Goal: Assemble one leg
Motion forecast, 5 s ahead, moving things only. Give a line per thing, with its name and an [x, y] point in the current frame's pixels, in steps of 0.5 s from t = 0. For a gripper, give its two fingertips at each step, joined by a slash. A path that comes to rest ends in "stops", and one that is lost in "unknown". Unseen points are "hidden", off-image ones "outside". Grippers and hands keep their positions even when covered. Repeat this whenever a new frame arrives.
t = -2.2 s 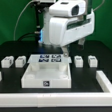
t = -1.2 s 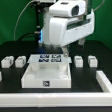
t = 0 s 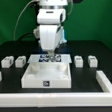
white square tabletop: [47, 75] [47, 75] [47, 75] [47, 75] [47, 75] [53, 76] [63, 78] [73, 80] [77, 82] stops
gripper: [52, 59]/[55, 53] [50, 60]/[50, 55] [48, 65]/[49, 59] [45, 70]/[46, 63] [44, 69]/[45, 64] [45, 67]/[45, 66] [51, 67]/[51, 66] [65, 71]/[65, 71] [68, 73]/[68, 73] [68, 76]/[68, 70] [68, 77]/[67, 69]

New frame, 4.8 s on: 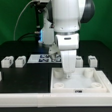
gripper: [68, 77]/[67, 69] [69, 74]/[68, 67] [71, 63]/[72, 58] [68, 63]/[74, 58] [71, 60]/[86, 57] [87, 57]/[103, 56] [83, 57]/[99, 56] [85, 57]/[101, 56] [87, 59]/[102, 59] [88, 61]/[103, 60] [87, 62]/[102, 60]

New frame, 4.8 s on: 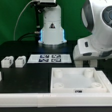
white table leg with tags: [93, 61] [93, 61] [93, 61] [93, 61] [92, 55] [92, 47] [94, 47] [90, 46] [87, 46] [89, 50] [93, 56]
gripper: [88, 62]/[102, 60] [87, 62]/[101, 61] [86, 62]/[100, 61] [90, 62]/[96, 61] [89, 58]/[95, 57] [88, 45]/[95, 45] [90, 48]/[97, 48] [87, 47]/[94, 46] [82, 47]/[89, 46] [83, 50]/[91, 49] [90, 59]/[99, 57]

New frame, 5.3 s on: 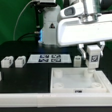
white table leg with tags: [93, 58] [93, 61] [95, 66] [97, 72] [97, 74] stops
gripper: [89, 59]/[98, 57] [88, 61]/[97, 60] [91, 69]/[100, 67] [92, 73]/[101, 72] [92, 75]/[101, 74] [86, 75]/[106, 72] [86, 67]/[107, 64] [87, 69]/[107, 66] [88, 70]/[108, 65] [92, 71]/[103, 68] [92, 70]/[102, 69]

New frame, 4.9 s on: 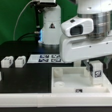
white table leg with tags: [96, 74] [97, 74] [98, 75] [98, 75] [98, 75] [98, 75] [98, 75] [98, 75] [99, 75] [98, 76] [98, 76]
gripper: [92, 70]/[102, 68] [92, 69]/[101, 71] [93, 69]/[99, 72] [90, 69]/[108, 74] [89, 69]/outside [89, 71]/[110, 67] [94, 70]/[104, 68] [93, 69]/[104, 69] [96, 67]/[104, 70] [97, 67]/[103, 72] [90, 67]/[110, 72]

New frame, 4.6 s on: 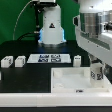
gripper: [96, 67]/[103, 72] [89, 67]/[111, 71] [88, 71]/[110, 68] [88, 73]/[108, 69] [93, 72]/[103, 70] [92, 72]/[103, 72] [92, 70]/[101, 73] [93, 70]/[100, 74] [87, 70]/[107, 75] [86, 74]/[110, 73] [85, 75]/[105, 71]

